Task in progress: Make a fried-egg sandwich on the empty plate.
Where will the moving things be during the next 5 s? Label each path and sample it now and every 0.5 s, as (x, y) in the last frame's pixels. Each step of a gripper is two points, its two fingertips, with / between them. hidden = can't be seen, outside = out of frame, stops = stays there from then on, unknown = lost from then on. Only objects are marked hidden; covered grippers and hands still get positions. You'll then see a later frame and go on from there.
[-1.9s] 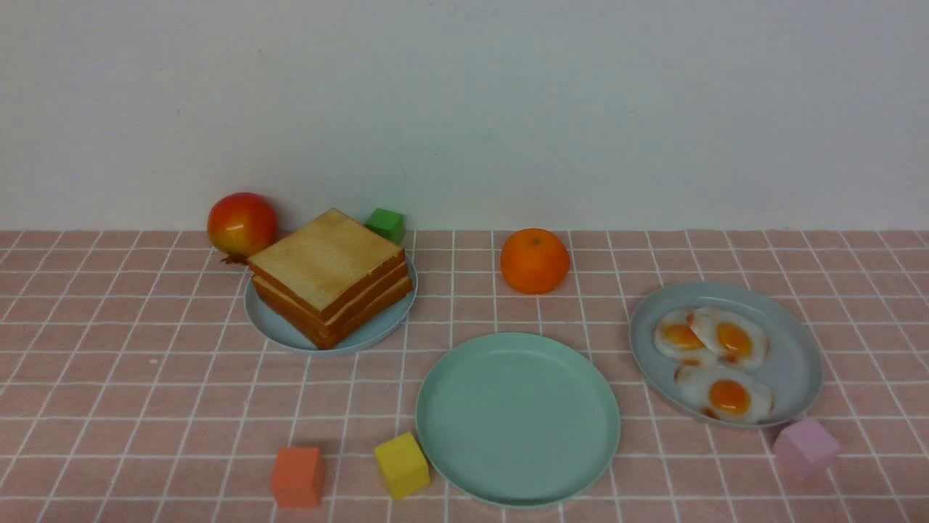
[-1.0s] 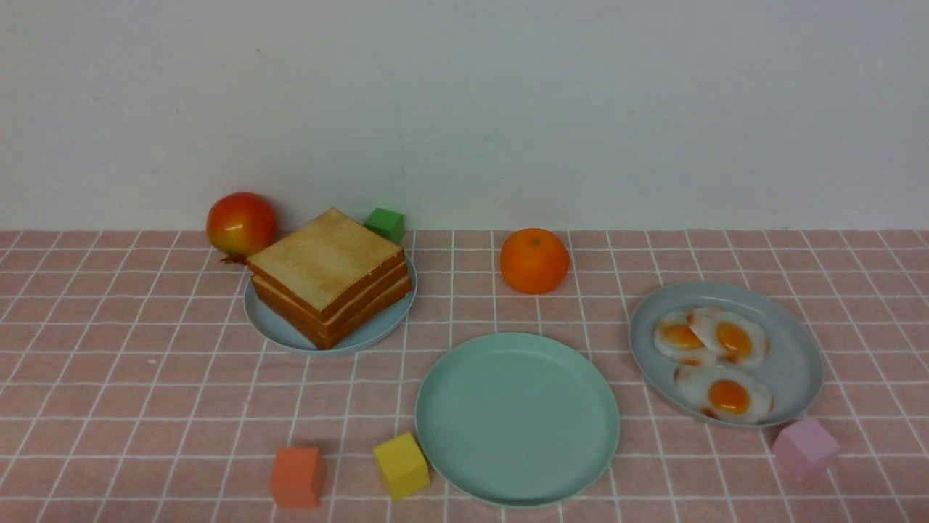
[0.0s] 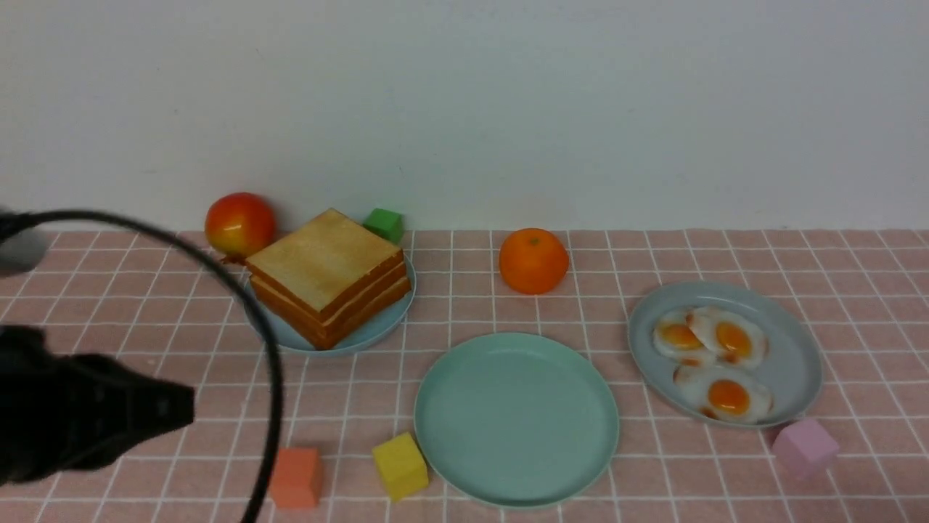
slice of toast: (327, 263) (327, 263) (327, 263) (327, 263) (327, 263) (327, 263) (327, 263) (324, 262) (335, 231) (466, 364) (504, 398)
robot's left gripper: (186, 395)/(187, 395) (328, 345)/(329, 345) (324, 315)/(325, 315) (320, 277)/(321, 277) (332, 267)/(356, 277) (330, 268)/(362, 284) (330, 277)/(361, 293) (344, 289)/(347, 291) (331, 217)/(335, 219) (513, 420)/(515, 424) (522, 430)/(524, 434)

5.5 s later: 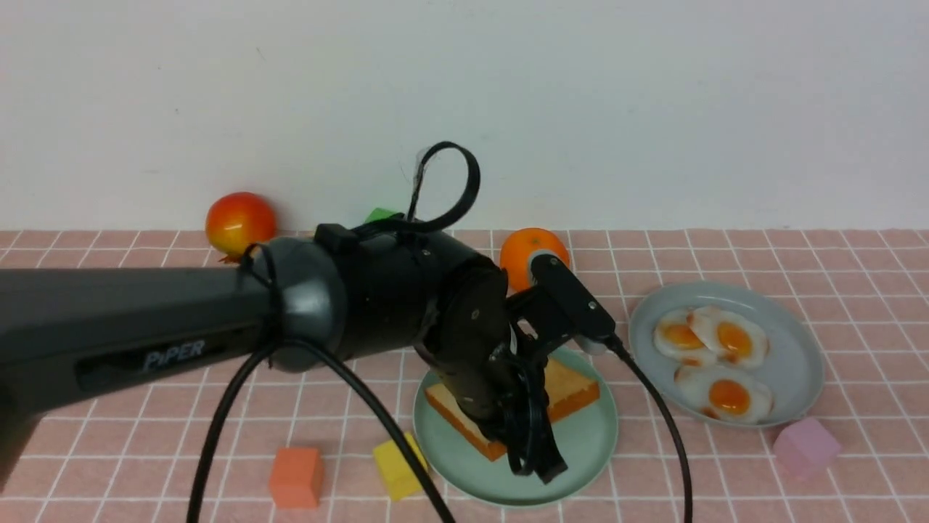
slice of toast: (511, 397) (512, 416) stops
fried egg: (729, 337) (729, 337) (729, 337) (729, 337) (729, 337) (732, 337) (733, 337) (746, 340) (695, 315) (561, 362) (524, 394)
robot's left gripper: (532, 422)/(534, 425) (526, 431)/(548, 457) (540, 287)/(542, 288) outside outside outside outside outside outside outside outside
robot's right gripper: outside outside outside (768, 373)/(776, 370) (682, 314)/(733, 297) (676, 316)/(721, 303) (678, 329)/(723, 320) (696, 328)/(709, 324) (709, 267)/(719, 264) (476, 374)/(484, 367) (478, 397)/(485, 389)

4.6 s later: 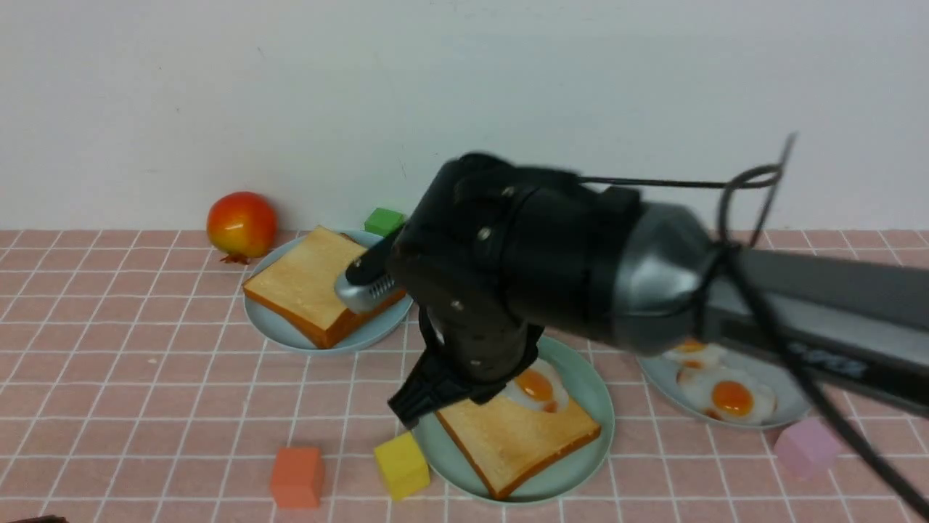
fried egg: (530, 384) (523, 397) (523, 401) (536, 385) (533, 404) (521, 413) stops
robot's left gripper: outside outside outside outside outside outside (281, 469)/(283, 470) (347, 293)/(349, 293) (352, 278)/(382, 291) (355, 280)/(382, 295) (357, 289)/(372, 298)
robot's right gripper: (479, 382)/(487, 375) (475, 402)/(482, 394) (476, 409)/(482, 401) (489, 392)/(495, 384) (485, 411)/(491, 403) (443, 415)/(482, 379) (663, 303)/(663, 302) (913, 415)/(914, 415) (904, 414)/(906, 413) stops

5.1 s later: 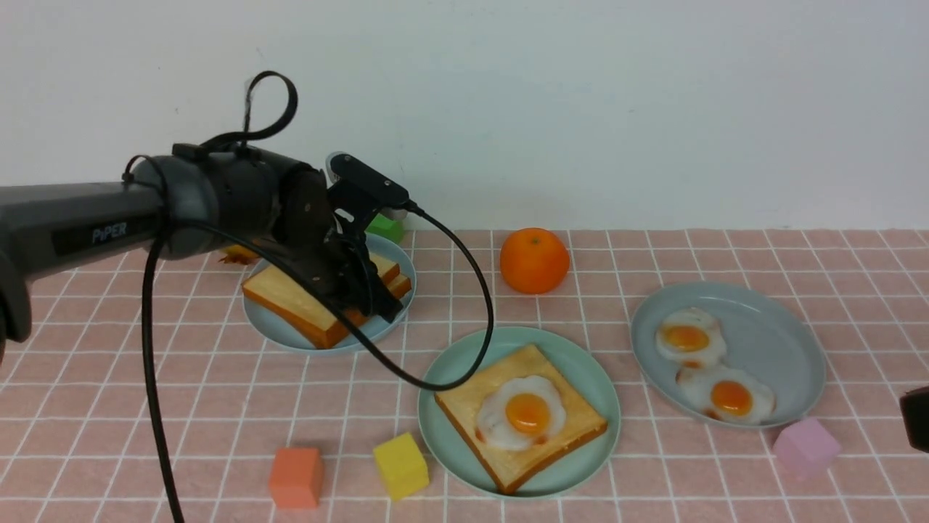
slice of toast: (322, 282) (380, 300) (437, 318) (495, 336) (514, 377) (520, 394) (519, 397) (519, 400) stops
robot's left gripper: (361, 293)/(368, 297) (357, 284)/(358, 285) (350, 249)/(351, 250) (536, 344)/(537, 345) (561, 399)/(562, 400) (565, 415)/(566, 416) (563, 425)/(564, 427) (561, 431)/(562, 433) (562, 413)/(577, 436) (562, 378)/(568, 384) (326, 393)/(328, 395)
robot's right gripper: (904, 420)/(908, 418) (900, 434)/(904, 431) (900, 432)/(905, 428) outside outside outside outside outside outside outside outside

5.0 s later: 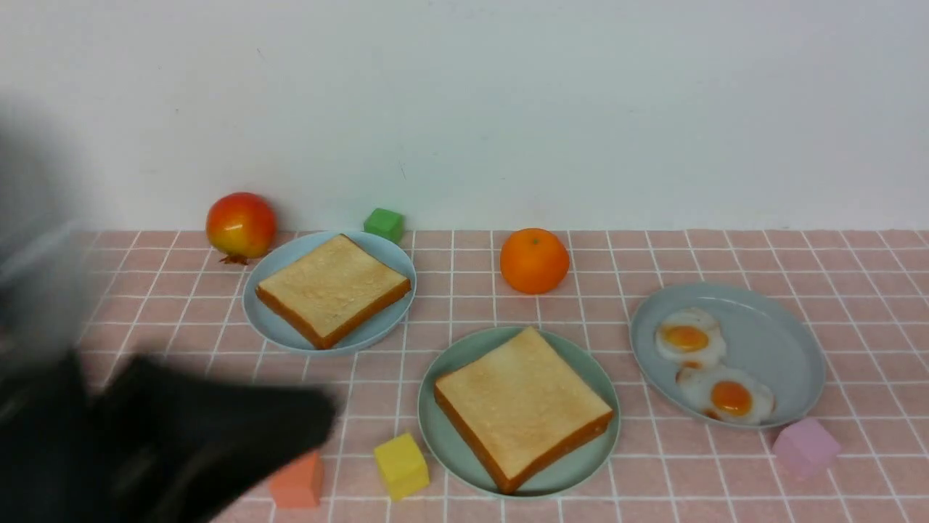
robot's left gripper: (326, 393)/(328, 395) outside outside outside outside outside outside outside (41, 508)/(42, 508) outside outside

